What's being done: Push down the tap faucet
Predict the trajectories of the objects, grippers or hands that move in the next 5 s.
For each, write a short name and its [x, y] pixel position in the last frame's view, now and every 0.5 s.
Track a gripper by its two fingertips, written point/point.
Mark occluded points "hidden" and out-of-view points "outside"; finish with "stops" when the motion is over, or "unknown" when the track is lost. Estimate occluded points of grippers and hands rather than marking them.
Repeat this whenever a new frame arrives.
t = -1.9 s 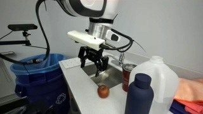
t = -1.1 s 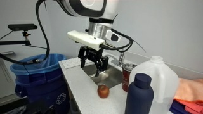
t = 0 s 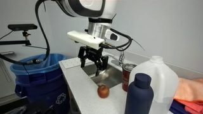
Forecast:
gripper: [96, 76]/[83, 68] [96, 71]/[83, 65] [97, 70]/[84, 65] [111, 51]/[98, 48] [119, 39]/[105, 37] [119, 40]/[105, 38] [119, 41]/[108, 39] [122, 41]/[111, 40] [122, 43]/[112, 41] [125, 45]/[116, 44] [127, 44]/[117, 43]

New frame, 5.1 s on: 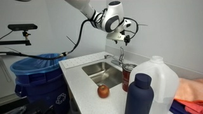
gripper: [126, 45]/[117, 44] [123, 48]/[115, 45] [120, 50]/[112, 47] [118, 53]/[110, 49] [120, 50]/[112, 47] [122, 45]/[113, 43] [119, 50]/[110, 47] [115, 54]/[107, 52] [114, 55]/[106, 52] [115, 53]/[107, 51] [117, 51]/[109, 50]

